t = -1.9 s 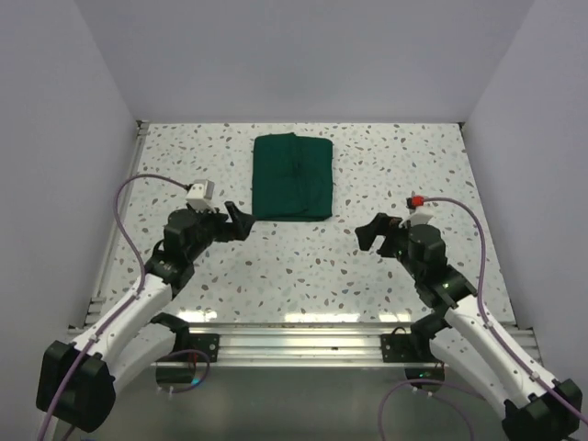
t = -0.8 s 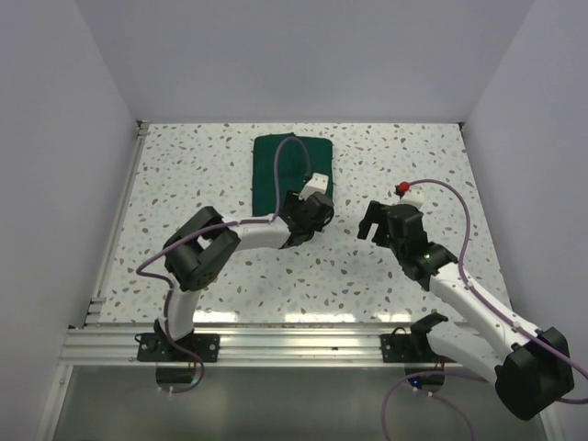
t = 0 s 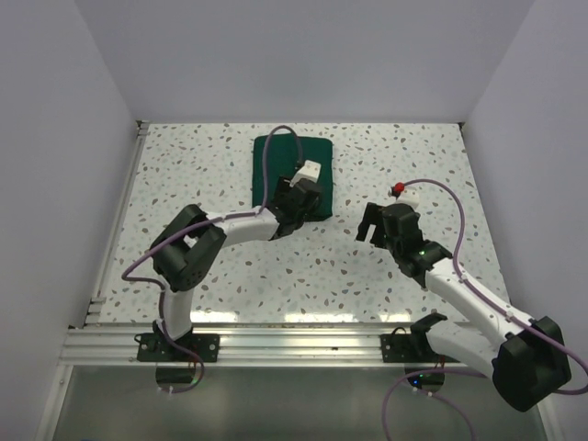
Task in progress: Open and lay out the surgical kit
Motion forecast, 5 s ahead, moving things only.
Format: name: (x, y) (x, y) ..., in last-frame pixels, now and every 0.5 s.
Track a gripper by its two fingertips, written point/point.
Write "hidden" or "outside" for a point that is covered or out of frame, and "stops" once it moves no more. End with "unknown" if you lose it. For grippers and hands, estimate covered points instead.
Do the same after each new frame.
dark green wrap cloth: (292, 177) (292, 177) (292, 177) (292, 177) (297, 182) (274, 196) (273, 196) (274, 196) (290, 194) (299, 194) (300, 194)
robot's left gripper: (283, 195)/(303, 201) (283, 194)/(301, 200) (293, 198)/(311, 206) (298, 200)/(300, 201) (243, 170)/(244, 170) (201, 236)/(230, 227) (203, 240)/(232, 230) (206, 237)/(233, 228) (225, 214)/(225, 214) (219, 208)/(219, 208) (214, 189)/(214, 189)
robot's right gripper: (360, 226)/(389, 232) (361, 227)/(390, 233) (361, 230)/(389, 235) (363, 231)/(391, 236) (308, 183)/(337, 182) (282, 208)/(307, 202) (295, 206)/(300, 204) (302, 201)/(303, 201) (381, 173)/(382, 173) (396, 189)/(422, 196) (380, 162)/(411, 170)

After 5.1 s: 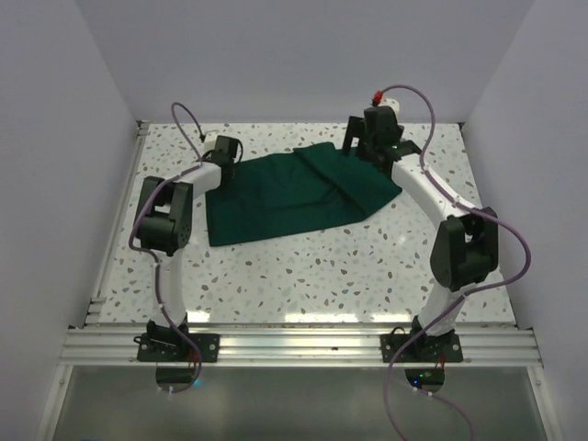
dark green wrap cloth: (300, 194) (295, 191) (294, 191) (294, 191) (293, 192) (296, 194) (303, 212) (306, 225) stops
robot's left gripper: (214, 182)/(214, 182) (216, 170)/(216, 170) (216, 169)/(216, 169) (216, 169)/(216, 169) (204, 177)/(226, 169) (177, 144)/(204, 131) (172, 168)/(200, 156) (196, 214)/(222, 204) (205, 237)/(224, 224) (213, 235)/(224, 227) (215, 232)/(220, 228)
robot's right gripper: (350, 147)/(381, 153) (298, 157)/(325, 154) (295, 154)/(322, 148) (310, 155)/(311, 155) (317, 156)/(318, 156) (345, 219)/(346, 219) (377, 258)/(391, 261) (369, 238)/(400, 247) (346, 223)/(379, 228) (343, 222)/(376, 226) (344, 220)/(377, 224)

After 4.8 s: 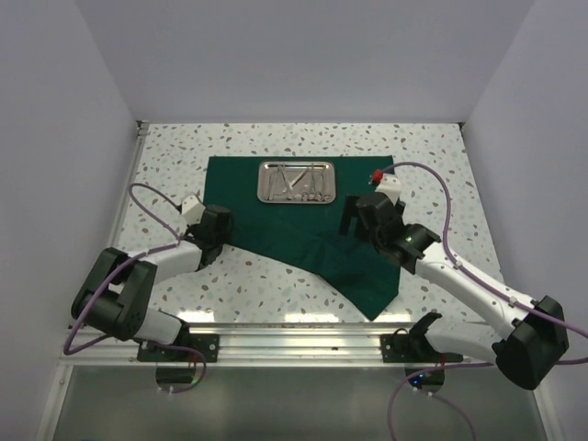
dark green wrap cloth: (306, 226) (306, 226) (306, 226) (305, 227) (304, 230) (301, 234) (302, 235) (303, 238) (306, 240) stops
robot's left gripper: (215, 234)/(220, 230) (214, 230)/(220, 226) (219, 233)/(220, 232) (220, 233)/(220, 233) (229, 267)/(229, 267) (236, 294)/(241, 293) (245, 303)/(245, 303) (253, 321)/(255, 322) (248, 260)/(282, 262) (194, 191)/(221, 177) (201, 187)/(221, 176)
robot's right gripper: (344, 220)/(377, 224) (344, 220)/(377, 224) (347, 220)/(380, 224) (348, 221)/(381, 225) (350, 222)/(382, 226) (352, 230)/(385, 234) (345, 272)/(375, 275) (348, 282)/(377, 289) (354, 243)/(383, 255) (357, 179)/(381, 195) (387, 163)/(410, 179)

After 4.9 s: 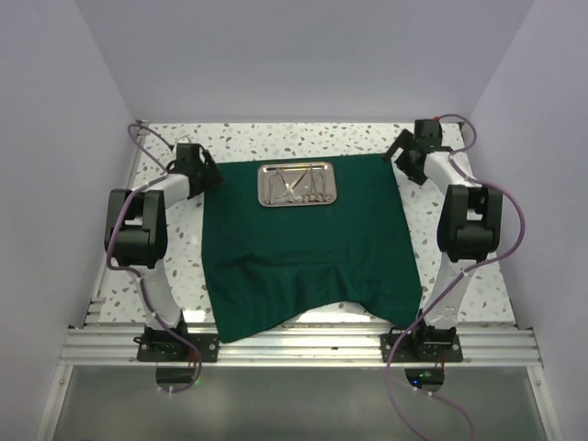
dark green wrap cloth: (308, 242) (307, 241) (303, 232) (300, 224) (300, 224) (300, 224) (300, 225) (300, 228) stops
steel instrument tray: (297, 185) (297, 183) (296, 174) (296, 164) stops
slim steel tweezers: (271, 187) (271, 186) (271, 175) (271, 165) (271, 164) (271, 164) (271, 165) stops
robot's left gripper: (199, 191)/(220, 179) (219, 176)/(219, 176) (222, 159)/(222, 159) (218, 155)/(223, 152) (190, 157)/(210, 145) (254, 220)/(264, 218) (271, 254)/(281, 254) (277, 276)/(288, 277) (257, 270)/(278, 271) (249, 262)/(275, 264) (252, 175)/(277, 172)
robot's right gripper: (386, 161)/(409, 177) (383, 163)/(397, 173) (386, 160)/(386, 161) (387, 153)/(388, 154) (383, 151)/(406, 167) (344, 221)/(345, 222) (346, 256)/(347, 257) (369, 278)/(369, 278) (361, 288)/(362, 288) (371, 259)/(389, 269) (316, 180)/(344, 190)

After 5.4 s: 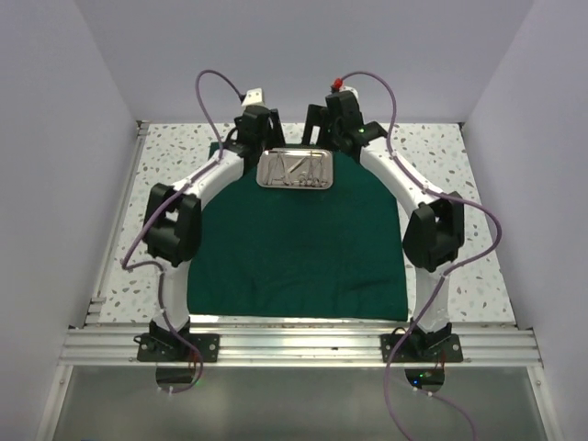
slim steel tweezers: (269, 169) (269, 169) (269, 169) (269, 169) (269, 169) (269, 169) (264, 172) (256, 219) (267, 259) (291, 254) (292, 259)
robot's left gripper: (259, 140)/(280, 136) (266, 151)/(281, 149) (267, 160)/(279, 160) (271, 159)/(275, 159) (271, 158)/(271, 158) (266, 157)/(266, 157) (260, 163)/(260, 163) (268, 212)/(268, 212) (268, 254)/(268, 254) (295, 241)/(295, 241) (287, 249)/(309, 247)
robot's right gripper: (306, 139)/(336, 143) (337, 196)/(368, 200) (339, 199)/(369, 203) (336, 201)/(365, 205) (334, 204)/(363, 208) (334, 204)/(363, 208) (332, 203)/(361, 208) (332, 206)/(361, 211) stops

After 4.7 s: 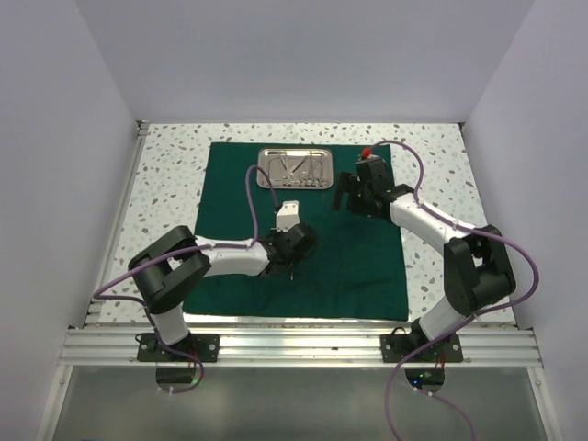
robot's left gripper: (294, 247)/(297, 247) (284, 231)/(310, 229) (267, 156)/(290, 155) (257, 154)/(276, 154) (261, 164)/(280, 165) (265, 168)/(278, 168) (270, 169)/(272, 169) (271, 168)/(271, 168) (267, 170)/(267, 170) (260, 173)/(272, 174) (271, 174)/(275, 174)
robot's right gripper: (333, 206)/(362, 211) (333, 207)/(361, 213) (332, 208)/(361, 213) (331, 214)/(360, 219) (330, 217)/(358, 222) stops

